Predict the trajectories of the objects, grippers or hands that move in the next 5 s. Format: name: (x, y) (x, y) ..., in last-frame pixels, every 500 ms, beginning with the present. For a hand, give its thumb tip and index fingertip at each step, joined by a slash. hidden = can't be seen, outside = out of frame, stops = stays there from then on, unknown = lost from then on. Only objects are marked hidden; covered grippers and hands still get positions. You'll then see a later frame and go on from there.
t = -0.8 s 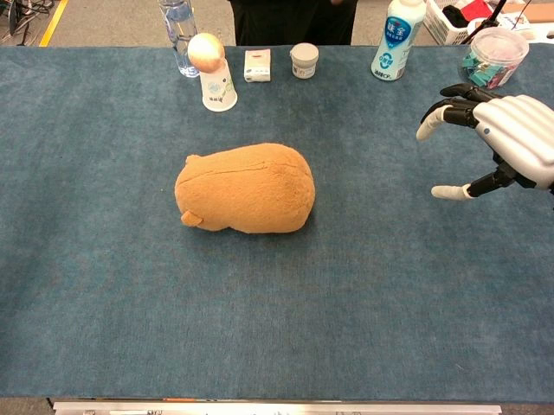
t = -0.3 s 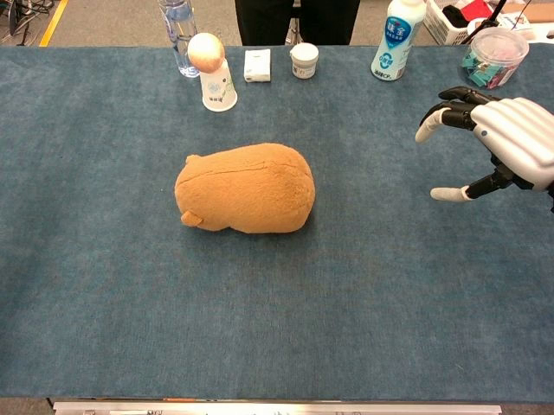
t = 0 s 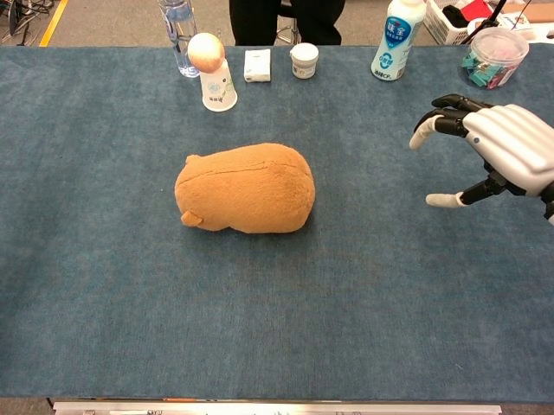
right robot hand: (428, 200)/(413, 145) (418, 207)/(400, 151) (399, 208)/(380, 157) (365, 198)/(347, 136) (349, 183)/(330, 122) (352, 179)/(336, 126) (342, 196)/(324, 148) (330, 211)/(308, 166) (332, 203)/(310, 154) (333, 190)/(311, 136) (313, 202)/(291, 154)

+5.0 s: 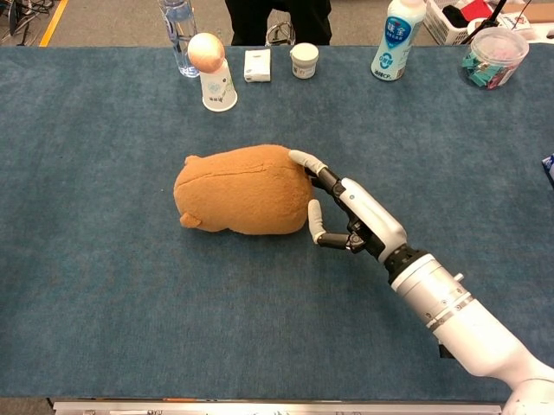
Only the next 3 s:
right robot hand: (313, 202)/(291, 154) (333, 183)/(314, 127) (328, 190)/(308, 139) (331, 188)/(308, 136) (364, 177)/(344, 122) (418, 169)/(402, 112) (492, 148)/(485, 87)

